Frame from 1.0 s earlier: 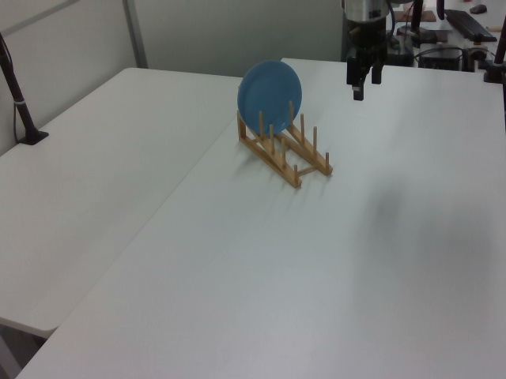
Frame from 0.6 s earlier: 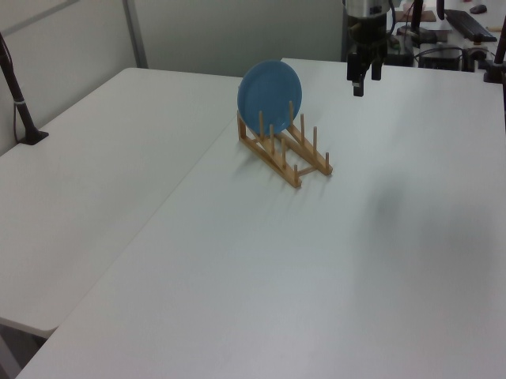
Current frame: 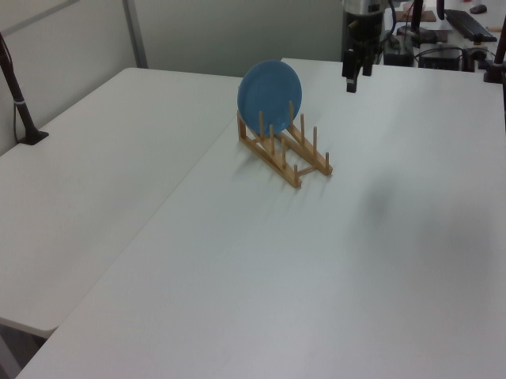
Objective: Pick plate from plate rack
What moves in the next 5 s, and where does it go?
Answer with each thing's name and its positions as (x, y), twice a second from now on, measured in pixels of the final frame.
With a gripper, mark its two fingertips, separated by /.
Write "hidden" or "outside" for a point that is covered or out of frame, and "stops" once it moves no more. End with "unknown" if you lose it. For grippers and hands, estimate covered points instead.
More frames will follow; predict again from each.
blue plate: (270, 98) (270, 98) (270, 98) (270, 98) (270, 98) (270, 98) (269, 97) (264, 86) (250, 44) (239, 40) (279, 128)
gripper: (366, 76)/(352, 91) (333, 47)/(324, 65) (308, 42)/(301, 61) (297, 48)/(293, 67) (291, 58)/(290, 74) (286, 61)/(284, 73) (284, 66)/(283, 70) (281, 59)/(281, 60) (280, 23)/(279, 24) (274, 35)/(272, 35) (307, 114)/(306, 115)

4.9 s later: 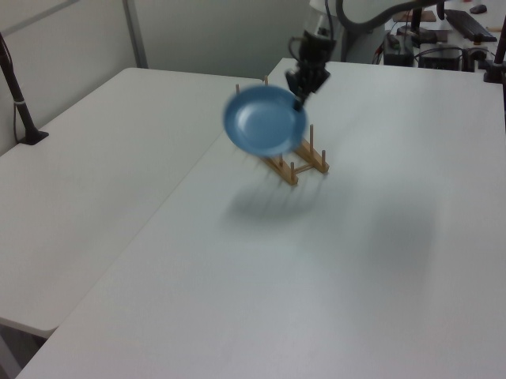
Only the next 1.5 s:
blue plate: (265, 121) (356, 169) (389, 187) (392, 190)
gripper: (296, 106)/(295, 106) (370, 145)/(370, 146) (393, 160)/(393, 161) (388, 154)/(388, 161)

